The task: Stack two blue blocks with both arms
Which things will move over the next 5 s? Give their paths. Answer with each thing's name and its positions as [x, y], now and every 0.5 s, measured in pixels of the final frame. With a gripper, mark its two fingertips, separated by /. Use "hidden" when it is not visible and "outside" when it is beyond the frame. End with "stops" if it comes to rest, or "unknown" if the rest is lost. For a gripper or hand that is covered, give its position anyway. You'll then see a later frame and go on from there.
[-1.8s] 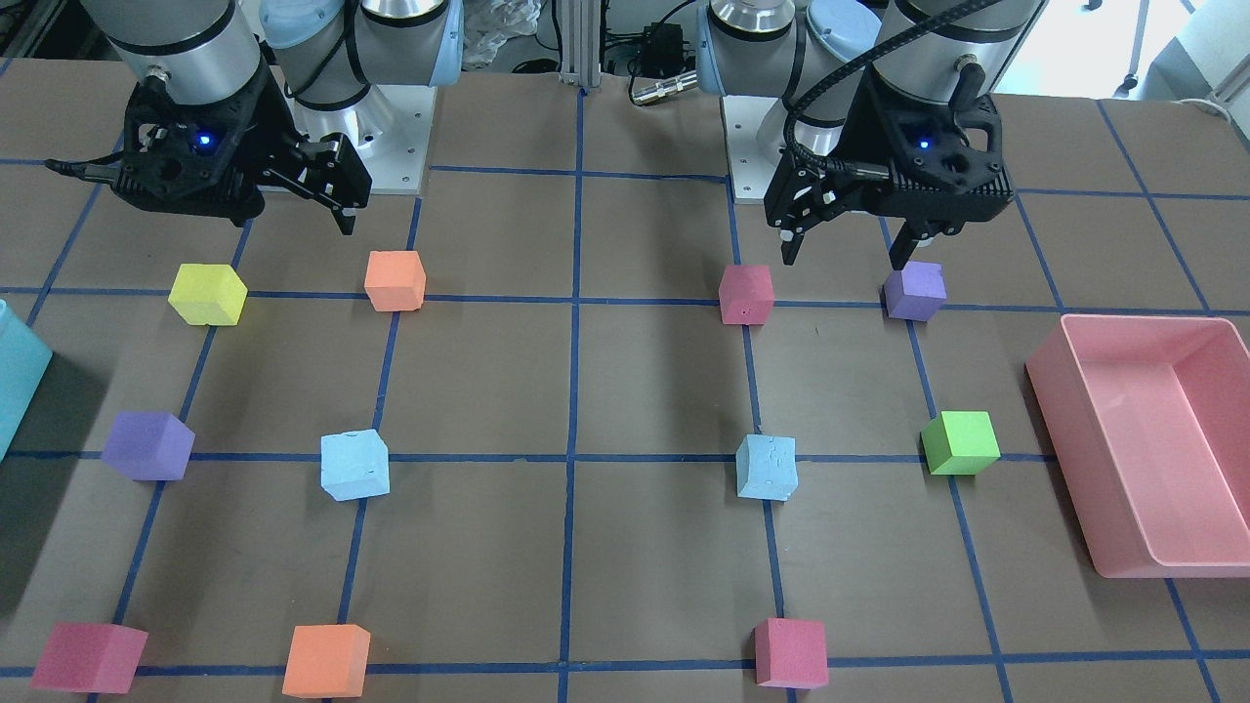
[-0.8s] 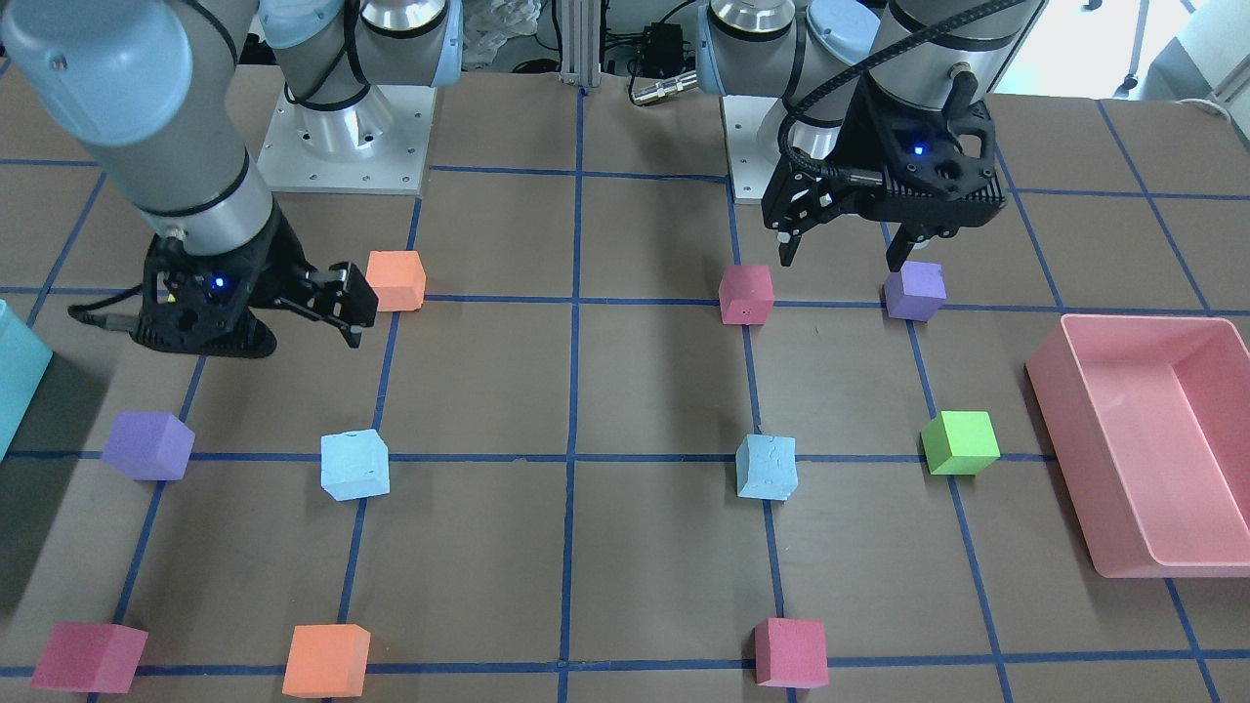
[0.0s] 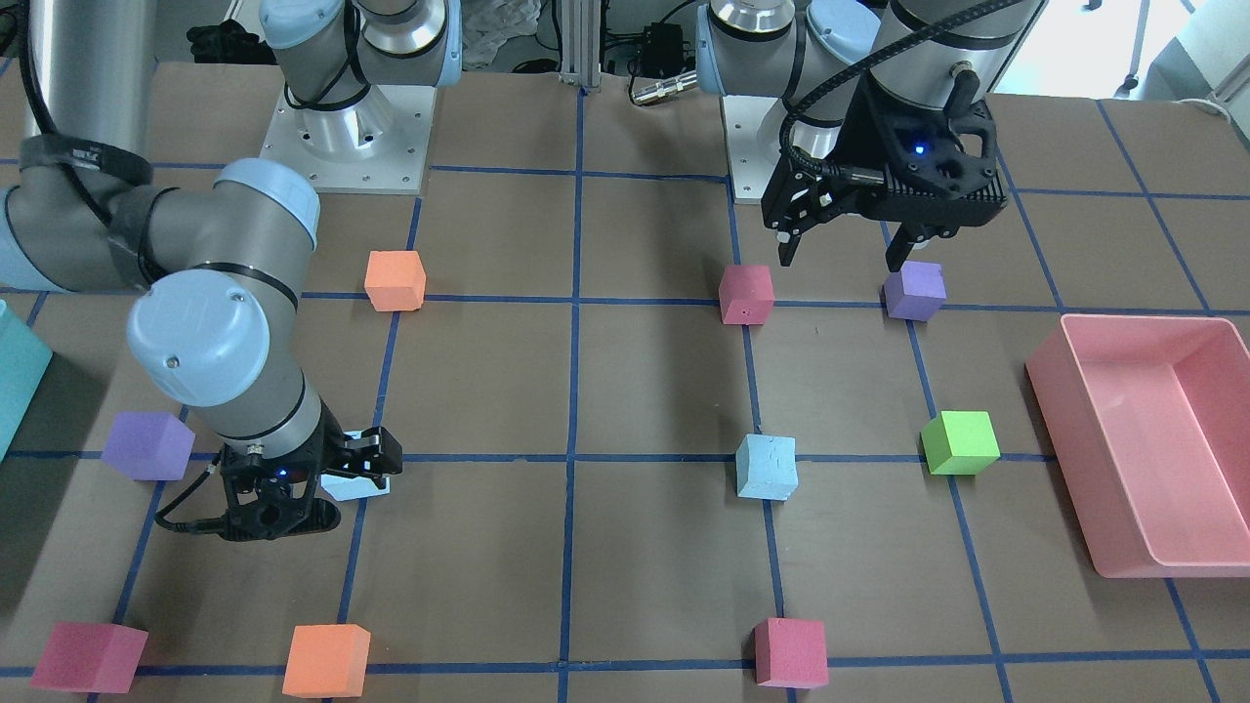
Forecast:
light blue block: [353, 465] [356, 465] [358, 466] [362, 484] [412, 516] [483, 552] [554, 589] stops
robot's left gripper: [885, 267]/[787, 261] [884, 267]/[787, 261] [884, 267]/[786, 261] [884, 267]/[786, 261] [884, 267]/[786, 261] [884, 267]/[786, 261] [884, 267]/[786, 261] [879, 276]/[783, 270] [864, 337]/[773, 332] [835, 430]/[752, 426] [807, 470]/[733, 466]
robot's right gripper: [379, 480]/[293, 490] [395, 468]/[317, 476] [398, 458]/[331, 466] [386, 470]/[340, 475] [429, 513]/[377, 514] [538, 579]/[487, 577] [577, 586]/[529, 584] [586, 584]/[539, 581] [595, 579]/[524, 576] [544, 541]/[457, 533] [397, 425]/[301, 417]

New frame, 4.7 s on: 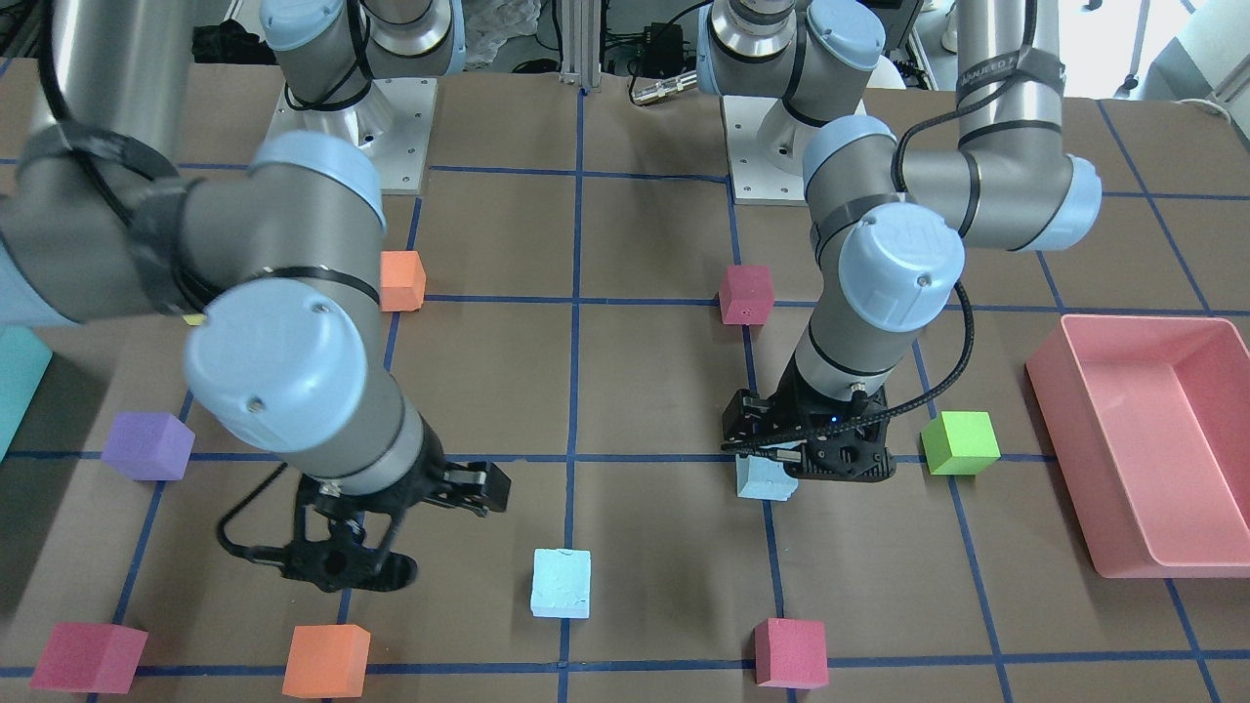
light blue block: [766, 467] [764, 468] [762, 469] [736, 495] [704, 528] [659, 544] [613, 556] [567, 568] stops
robot's left gripper: [822, 453]/[743, 449] [802, 473]/[730, 470] [788, 462]/[722, 459] [777, 475]/[735, 473] [734, 514]/[687, 513] [648, 556]/[598, 555] [598, 571]/[551, 569] [583, 570]/[536, 568] [593, 563]/[515, 558] [616, 545]/[524, 535] [733, 412]/[628, 401]
robot's right gripper: [483, 506]/[391, 495] [372, 374]/[276, 368] [353, 292]/[258, 284] [353, 282]/[259, 275] [330, 282]/[233, 273] [325, 271]/[228, 262] stops

